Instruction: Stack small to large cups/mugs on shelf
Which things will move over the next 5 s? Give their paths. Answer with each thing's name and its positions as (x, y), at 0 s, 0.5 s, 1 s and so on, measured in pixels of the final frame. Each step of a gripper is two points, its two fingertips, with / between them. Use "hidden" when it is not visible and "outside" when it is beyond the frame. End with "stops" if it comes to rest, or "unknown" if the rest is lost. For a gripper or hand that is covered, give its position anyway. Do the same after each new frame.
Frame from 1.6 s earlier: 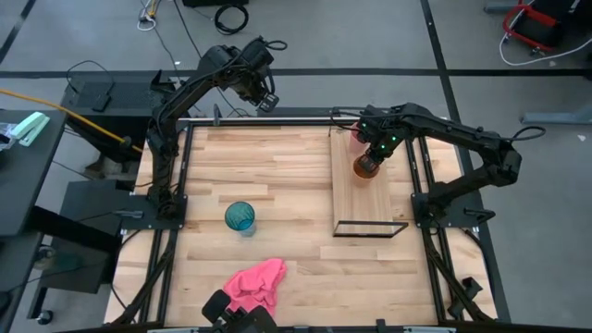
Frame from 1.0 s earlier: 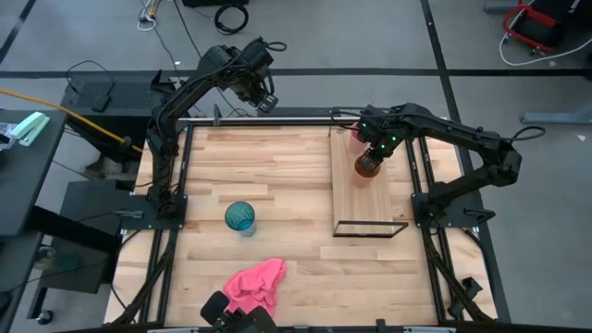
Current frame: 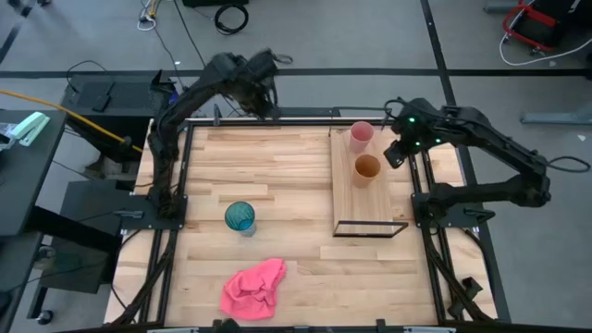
teal plastic cup: (240, 218) (240, 218) (240, 218) (240, 218) (240, 218) (240, 218) (240, 218) (240, 218) (242, 218) (249, 214) (272, 198)
robot's left gripper: (263, 116)/(266, 118) (283, 160)/(285, 162) (285, 199)/(287, 201) (241, 181)/(243, 183) (219, 187)/(223, 188) (222, 199)/(229, 201) (224, 204)/(232, 208) (230, 207)/(238, 211) (231, 208)/(235, 210) (237, 209)/(238, 209) (258, 187)/(259, 187)

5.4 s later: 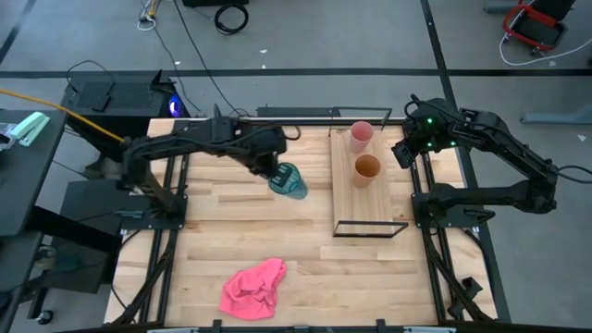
teal plastic cup: (288, 180) (303, 184) (312, 193) (313, 200) (312, 204) stops
robot's left gripper: (274, 171)/(274, 171) (294, 174)/(294, 174) (302, 181)/(302, 181) (306, 190)/(306, 190) (304, 193)/(304, 193) (304, 194)/(304, 195) (303, 194)/(306, 197) (303, 192)/(307, 197) (289, 174)/(294, 181) (279, 142)/(283, 147) (248, 132)/(252, 135)
robot's right gripper: (391, 150)/(395, 146) (391, 150)/(395, 147) (390, 151)/(394, 148) (381, 159)/(384, 155) (377, 162)/(380, 157) (377, 162)/(380, 157) (377, 162)/(380, 157) (373, 159)/(376, 154) (354, 166)/(356, 161) (340, 181)/(342, 176) (328, 179)/(330, 174)

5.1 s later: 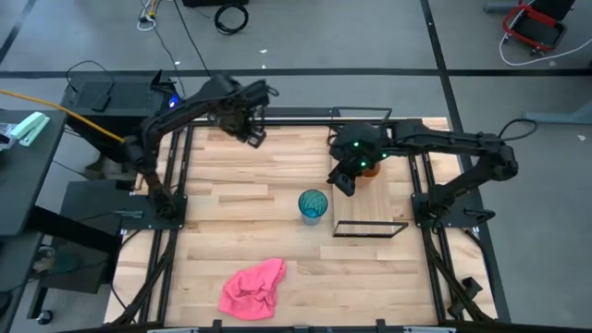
teal plastic cup: (313, 206) (313, 206) (315, 208) (316, 208) (322, 204) (336, 195) (352, 191) (369, 201) stops
robot's left gripper: (240, 136)/(245, 140) (234, 154)/(238, 156) (238, 158)/(242, 160) (241, 157)/(244, 159) (244, 155)/(248, 157) (246, 154)/(249, 156) (249, 153)/(251, 155) stops
robot's right gripper: (328, 182)/(329, 177) (323, 197)/(325, 191) (320, 199)/(323, 193) (320, 198)/(321, 194) (316, 192)/(316, 192) (326, 169)/(326, 169) (355, 176)/(355, 175) (373, 186)/(373, 185) (372, 191)/(372, 190) stops

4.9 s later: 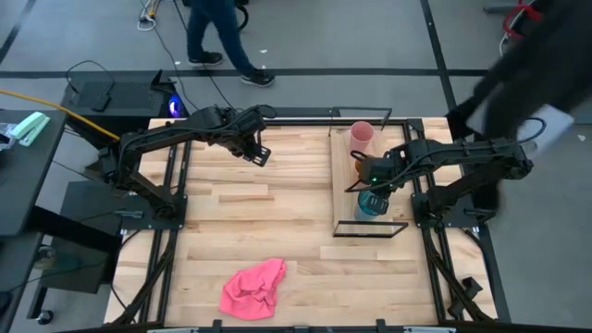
robot's left gripper: (251, 152)/(254, 154) (251, 152)/(255, 154) (252, 152)/(255, 154) (264, 156)/(267, 159) (264, 134)/(266, 138) (259, 147)/(260, 153) (239, 148)/(239, 154) (222, 149)/(222, 154) (215, 155)/(214, 158) (218, 162)/(218, 166) (224, 167)/(224, 171)
robot's right gripper: (372, 192)/(373, 189) (371, 193)/(374, 188) (382, 186)/(385, 181) (402, 178)/(403, 174) (421, 162)/(419, 159) (468, 140)/(461, 134) (465, 150)/(456, 144) (474, 154)/(465, 148) (464, 159)/(454, 154) (440, 169)/(431, 165) (416, 181)/(408, 177)

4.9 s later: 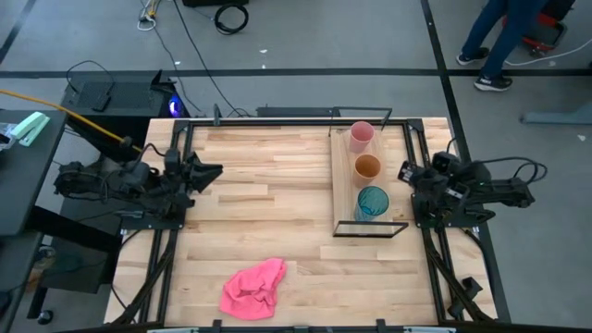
robot's left gripper: (223, 166)/(223, 170) (229, 172)/(229, 175) (228, 168)/(229, 171) (216, 162)/(216, 165) (224, 166)/(224, 170) (227, 175)/(227, 179) (231, 181)/(232, 185) stops
robot's right gripper: (418, 179)/(411, 176) (411, 183)/(404, 180) (411, 184)/(404, 181) (411, 185)/(404, 181) (411, 185)/(404, 181) (396, 194)/(390, 190) (384, 201)/(380, 196) (379, 187)/(377, 180) (383, 151)/(385, 146) (392, 134)/(395, 130) (391, 133)/(395, 130)

